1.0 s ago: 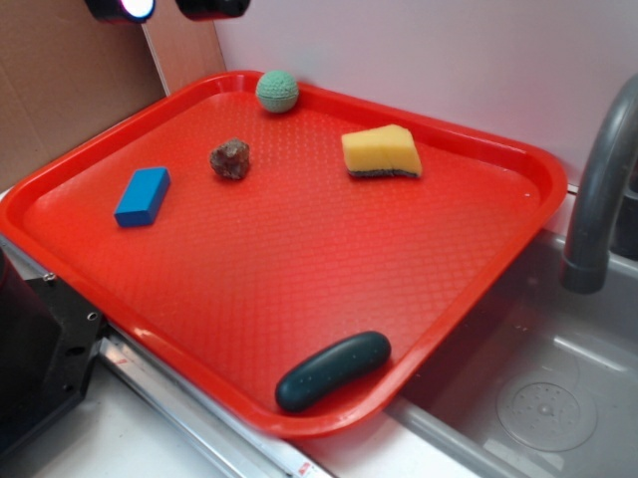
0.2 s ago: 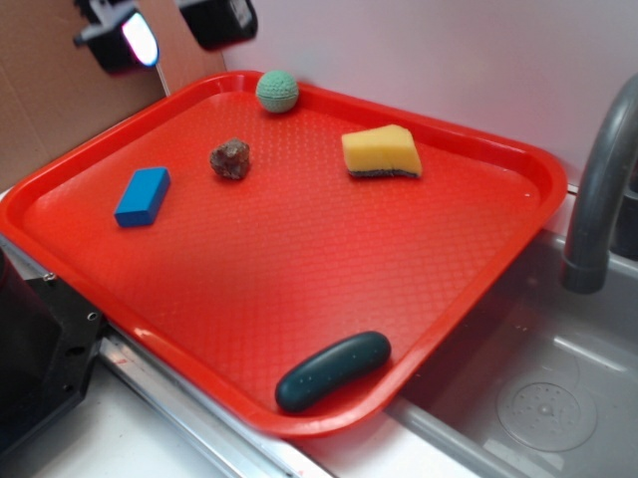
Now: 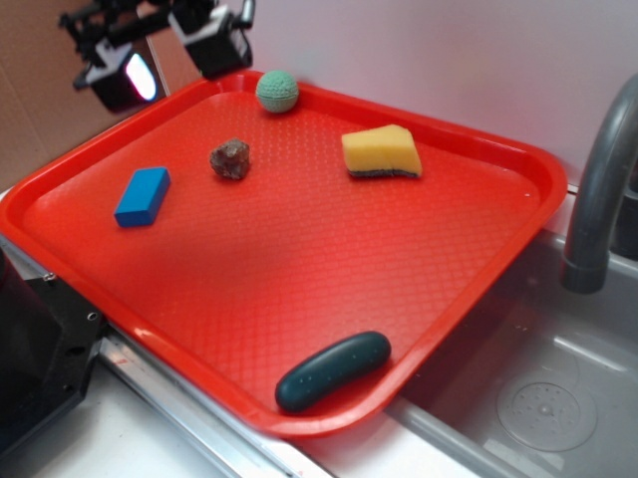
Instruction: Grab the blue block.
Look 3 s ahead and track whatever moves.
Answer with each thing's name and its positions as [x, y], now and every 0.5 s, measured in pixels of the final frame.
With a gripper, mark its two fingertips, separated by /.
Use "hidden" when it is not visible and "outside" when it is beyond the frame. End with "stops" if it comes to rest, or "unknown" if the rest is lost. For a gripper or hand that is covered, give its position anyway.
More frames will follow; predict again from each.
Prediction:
blue block: [143, 197] [143, 197] [143, 197] [149, 197] [158, 197] [157, 201] [171, 142]
brown rock: [230, 159] [230, 159] [230, 159] [236, 159] [246, 158] [242, 157] [219, 150]
robot's right gripper: [159, 108]/[233, 78] [140, 151]/[210, 131] [126, 169]/[196, 160] [125, 192]/[195, 186] [149, 200]/[208, 192] [155, 201]/[202, 194] [173, 139]/[228, 130]

